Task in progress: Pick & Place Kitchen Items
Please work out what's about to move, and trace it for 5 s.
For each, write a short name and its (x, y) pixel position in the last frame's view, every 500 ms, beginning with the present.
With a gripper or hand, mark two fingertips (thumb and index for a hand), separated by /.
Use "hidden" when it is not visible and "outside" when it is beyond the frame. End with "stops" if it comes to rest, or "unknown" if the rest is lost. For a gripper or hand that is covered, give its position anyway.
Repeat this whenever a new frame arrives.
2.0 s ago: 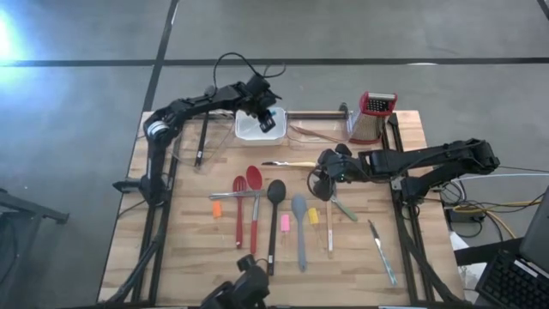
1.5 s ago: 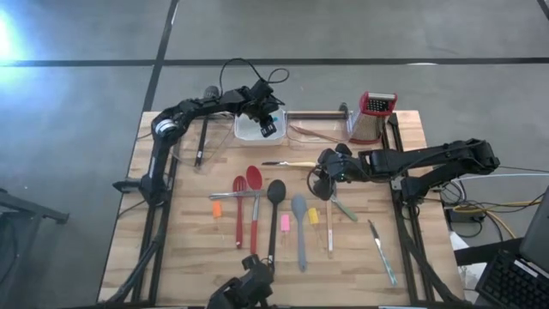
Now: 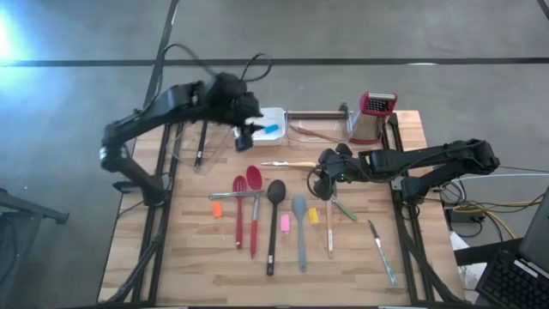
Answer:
robot's left gripper: (261, 117)/(263, 128) (242, 155)/(244, 165) (244, 171)/(247, 181) stops
robot's right gripper: (314, 172)/(316, 168) (334, 186)/(337, 182) (340, 197)/(343, 193) (338, 205)/(341, 201) (335, 206)/(338, 202) (335, 205)/(338, 201) (337, 203)/(339, 200) stops

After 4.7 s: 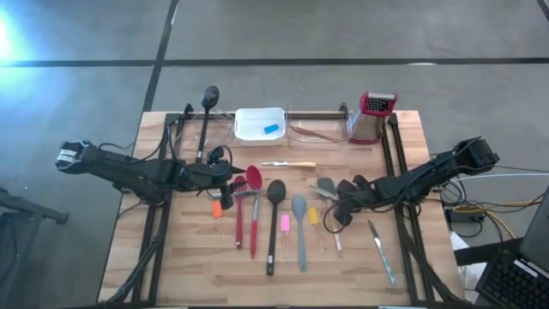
green-handled knife: (335, 198) (332, 192) (330, 185) (319, 140) (321, 122) (319, 123) (318, 128) (317, 131) stops
robot's right gripper: (338, 203)/(340, 199) (337, 202)/(338, 200) (332, 191)/(332, 190) (327, 148)/(328, 146) (325, 122)/(326, 120) (325, 128)/(326, 126) (323, 129)/(324, 127) (321, 135)/(322, 134) (320, 137)/(322, 134) (318, 134)/(321, 129) (320, 127)/(322, 124)

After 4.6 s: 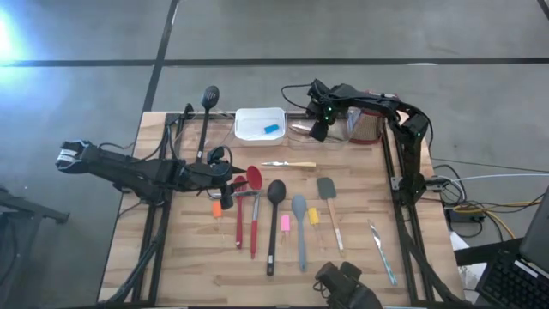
black serving spoon: (274, 225) (274, 225) (274, 225) (274, 225) (274, 225) (274, 225) (274, 225) (274, 225) (275, 223) (276, 222) (264, 199)
robot's left gripper: (246, 171)/(248, 181) (246, 171)/(248, 181) (246, 173)/(249, 181) (260, 188)/(265, 193) (271, 204)/(277, 208) (271, 210)/(277, 212) (270, 206)/(279, 210) (274, 207)/(282, 212) (279, 207)/(281, 208) (286, 208)/(287, 208) (290, 196)/(290, 197)
robot's right gripper: (318, 132)/(320, 127) (320, 128)/(321, 124) (324, 148)/(325, 145) (337, 155)/(338, 153) (343, 156)/(344, 153) (344, 160)/(345, 157) stops

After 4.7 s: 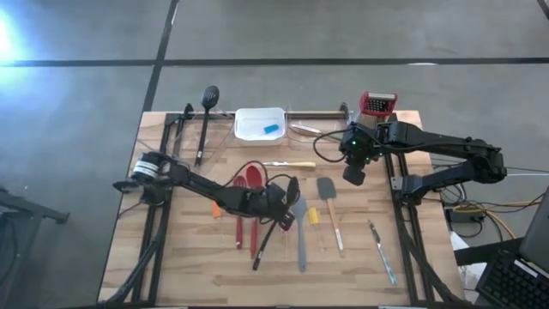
black serving spoon: (276, 221) (256, 184) (235, 147) (214, 110) (205, 103) (206, 113) (206, 117) (208, 121) (209, 124) (214, 124) (216, 124)
robot's left gripper: (288, 207)/(289, 207) (286, 184)/(286, 185) (251, 139)/(252, 140) (222, 100)/(224, 100) (213, 88)/(214, 88) (210, 99)/(211, 100) (212, 107)/(213, 108) (212, 112)/(213, 113) (209, 112)/(216, 115) (206, 101)/(213, 104) (201, 106)/(208, 110)

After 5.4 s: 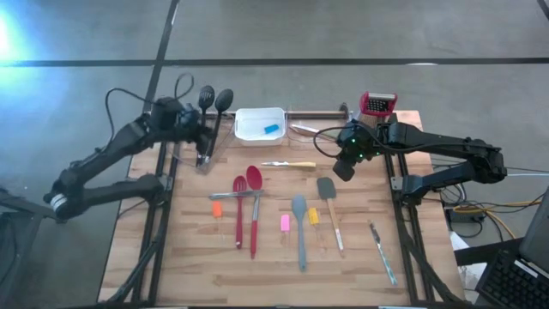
small orange spatula with clear handle: (219, 221) (219, 221) (219, 221) (219, 221) (219, 221) (219, 221) (216, 221) (214, 220) (215, 212) (226, 185) (238, 146)
robot's left gripper: (214, 132)/(218, 136) (218, 178)/(221, 182) (214, 206)/(217, 209) (210, 203)/(220, 210) (212, 206)/(223, 212) (211, 208)/(222, 214) (208, 209)/(215, 212) (210, 210)/(211, 210) (221, 206)/(221, 206) (240, 177)/(241, 178) (249, 129)/(250, 130)

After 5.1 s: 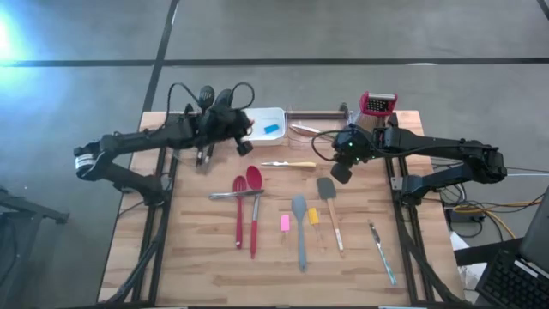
small orange spatula with clear handle: (241, 138) hidden hidden hidden hidden hidden hidden hidden (263, 132) stops
human hand: outside outside (243, 306)/(235, 300) (245, 305)/(237, 296) (248, 302)/(242, 293) (252, 299)/(246, 289) (252, 297)/(246, 285) (253, 296)/(248, 280) (251, 300)/(244, 287) outside outside
robot's left gripper: (251, 121)/(252, 122) (263, 105)/(263, 106) (268, 105)/(269, 106) (268, 111)/(268, 111) (270, 118)/(270, 119) (273, 125)/(273, 125) (273, 126)/(274, 128) (272, 122)/(275, 130) (273, 108)/(276, 118) (266, 114)/(270, 124) (251, 132)/(254, 143)
robot's right gripper: (333, 159)/(333, 158) (324, 152)/(325, 151) (325, 150)/(326, 148) (325, 150)/(326, 148) (325, 150)/(326, 148) (325, 150)/(326, 148) (325, 150)/(326, 148) (325, 150)/(326, 148) (325, 150)/(326, 148) (325, 151)/(326, 149) (318, 160)/(320, 152)

